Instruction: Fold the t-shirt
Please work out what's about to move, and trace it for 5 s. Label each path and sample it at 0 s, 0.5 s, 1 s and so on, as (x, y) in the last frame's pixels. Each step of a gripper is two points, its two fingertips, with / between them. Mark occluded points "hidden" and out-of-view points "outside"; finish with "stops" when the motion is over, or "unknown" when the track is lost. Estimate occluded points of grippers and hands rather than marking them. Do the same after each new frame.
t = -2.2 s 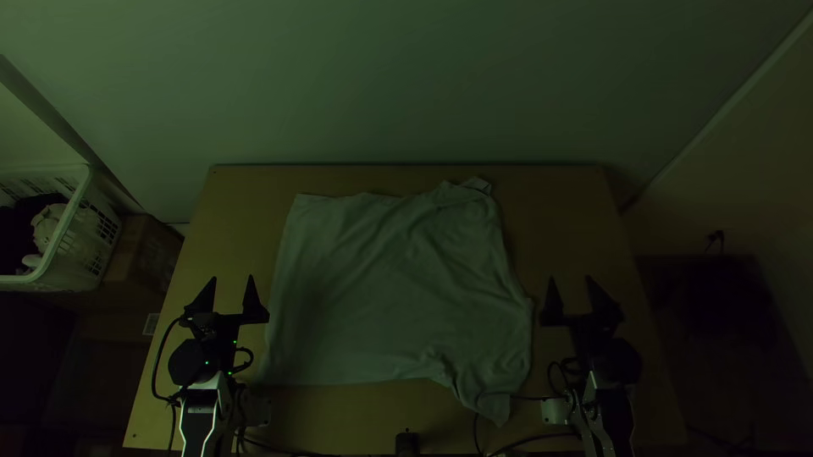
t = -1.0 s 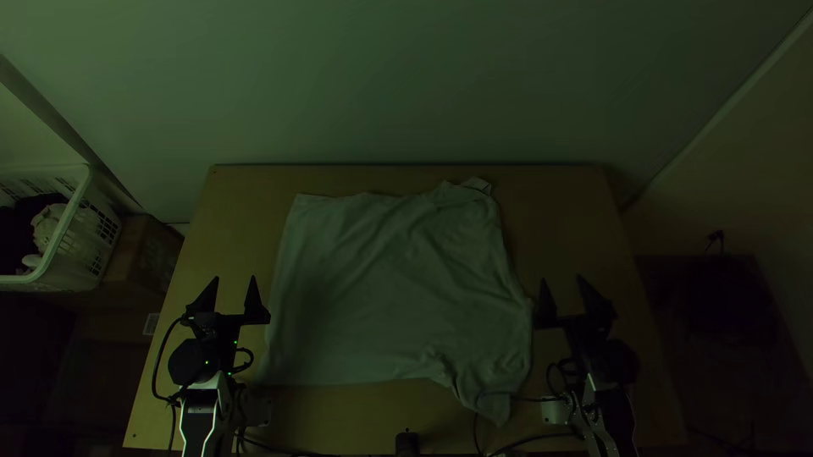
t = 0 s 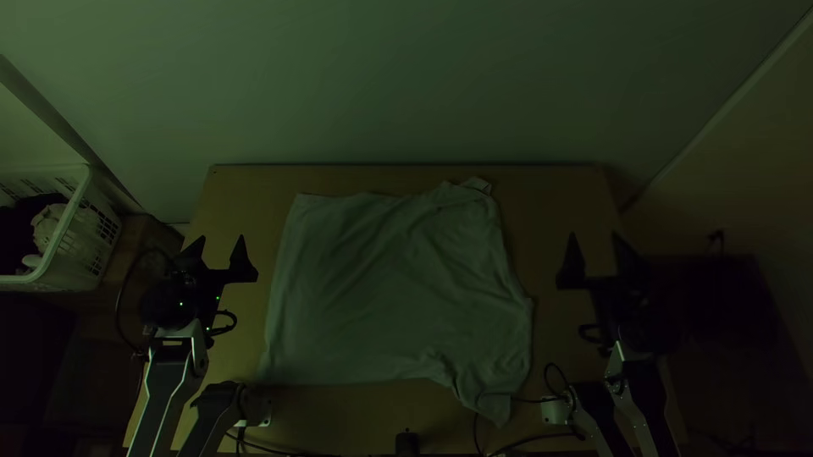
robot's left gripper: (206, 236)/(249, 236) (209, 193)/(252, 194) (226, 170)/(265, 170) (250, 164)/(283, 165) (266, 175)/(296, 175) (273, 187)/(303, 188) (279, 196)/(308, 197) (283, 196)/(312, 198) (282, 194)/(311, 196) (279, 187)/(309, 188) (278, 187)/(308, 188)
robot's right gripper: (568, 233)/(613, 232) (557, 175)/(601, 174) (516, 156)/(554, 157) (495, 157)/(527, 161) (488, 164)/(518, 171) (486, 175)/(515, 183) (484, 179)/(514, 187) (476, 194)/(505, 200) stops

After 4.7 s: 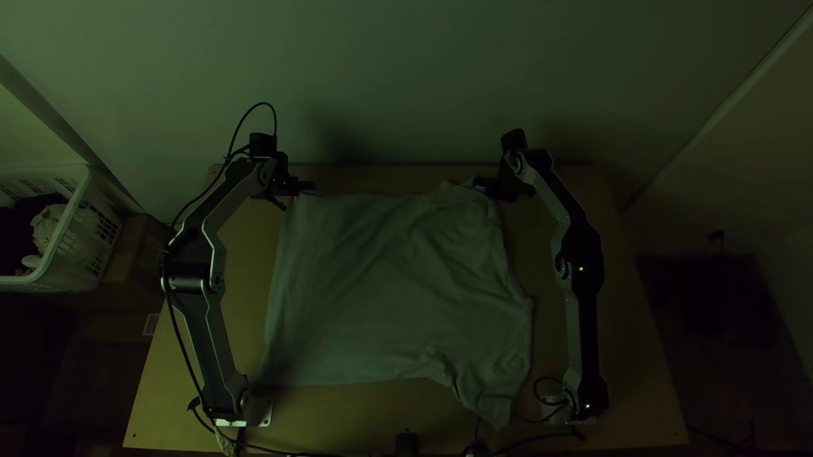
light grey t-shirt: (399, 292) (399, 291) (398, 289) (398, 291) (398, 297) (399, 303) (400, 308) stops
robot's left gripper: (279, 188)/(309, 189) (276, 184)/(306, 185) (273, 179)/(304, 179) (263, 192)/(295, 190) (260, 207)/(292, 206) (255, 223)/(288, 222) (253, 242)/(287, 240) (254, 260)/(287, 259) (250, 263)/(282, 262) (250, 256)/(281, 254) (239, 269)/(273, 268)
robot's right gripper: (477, 195)/(504, 199) (478, 197)/(506, 201) (484, 187)/(514, 192) (489, 198)/(519, 201) (496, 204)/(528, 208) (494, 227)/(527, 229) (499, 243)/(531, 245) (498, 262)/(530, 263) (496, 268)/(528, 268) (505, 251)/(539, 251) (520, 287)/(559, 286)

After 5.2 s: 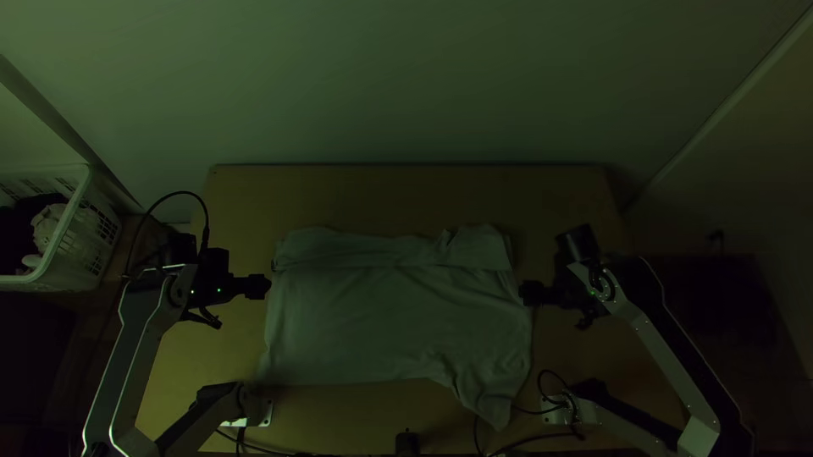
robot's left gripper: (238, 284)/(272, 284) (227, 331)/(263, 336) (223, 365)/(258, 376) (228, 371)/(261, 384) (230, 375)/(262, 388) (237, 371)/(267, 385) (244, 369)/(273, 386) (245, 361)/(274, 375) (243, 353)/(272, 366) (255, 340)/(260, 342) (253, 314)/(253, 314)
robot's right gripper: (521, 297)/(560, 298) (518, 339)/(556, 343) (517, 359)/(555, 362) (516, 363)/(554, 367) (513, 369)/(551, 374) (507, 372)/(544, 376) (503, 372)/(540, 374) (502, 378)/(539, 379) (505, 381)/(541, 378) (504, 365)/(540, 363) (503, 345)/(540, 343)

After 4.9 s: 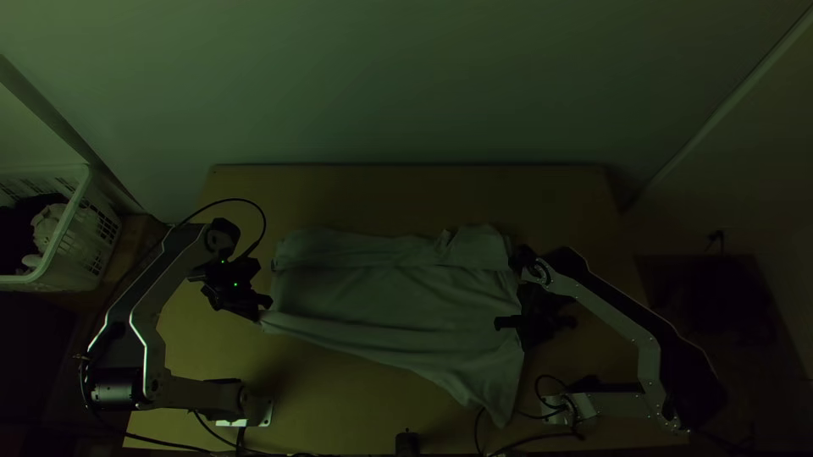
light grey t-shirt: (406, 303) (406, 291) (401, 278) (396, 270) (395, 264) stops
robot's left gripper: (241, 318)/(267, 325) (250, 293)/(250, 293) (251, 265)/(251, 265) (255, 242)/(255, 242) (259, 231)/(259, 231) (265, 230)/(265, 230) (250, 228)/(278, 225) (248, 229)/(270, 219) (254, 253)/(273, 242) (267, 264)/(285, 255) (295, 258)/(314, 253)
robot's right gripper: (504, 351)/(541, 349) (502, 317)/(539, 317) (500, 286)/(536, 289) (493, 255)/(528, 259) (493, 234)/(526, 240) (492, 232)/(524, 238) (492, 231)/(523, 234) (498, 213)/(530, 215) (520, 179)/(558, 181) (545, 167)/(587, 171) (552, 162)/(595, 167)

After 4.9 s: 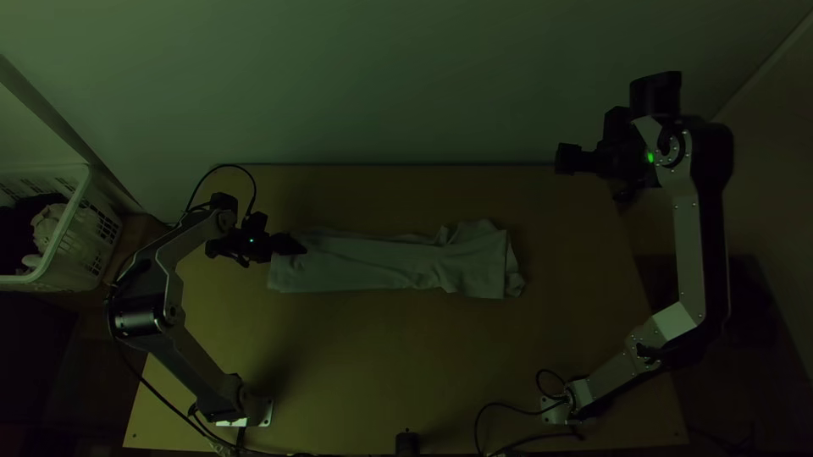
light grey t-shirt: (396, 261) (373, 261) (350, 260) (323, 260) (316, 253) (339, 253) (363, 256) (373, 258) (378, 259) stops
robot's left gripper: (290, 259)/(309, 254) (298, 258)/(320, 253) (256, 260)/(279, 250) (209, 259)/(237, 251) (204, 223)/(238, 220) (257, 214)/(294, 219) (313, 219)/(347, 227) (358, 225)/(391, 236) (388, 232)/(420, 245) (392, 213)/(426, 225) (309, 154)/(347, 158)
robot's right gripper: (551, 163)/(593, 167) (555, 162)/(599, 167) (559, 162)/(602, 167) (565, 161)/(609, 167) (569, 167)/(613, 172) (576, 169)/(621, 175) (576, 177)/(620, 183) (581, 180)/(626, 187) (582, 186)/(627, 193) (573, 187)/(616, 193) (572, 162)/(620, 163)

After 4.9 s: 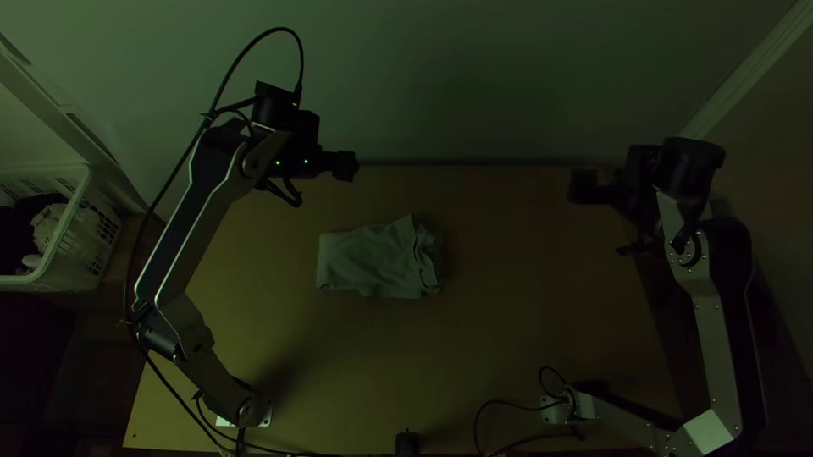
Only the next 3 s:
robot's left gripper: (327, 163)/(365, 168) (229, 142)/(275, 144) (173, 190)/(226, 192) (161, 244)/(213, 240) (207, 277)/(248, 272) stops
robot's right gripper: (568, 169)/(615, 170) (602, 151)/(663, 142) (643, 184)/(711, 184) (603, 246)/(663, 241) (550, 269)/(595, 263) (538, 278)/(577, 273) (538, 278)/(577, 273)

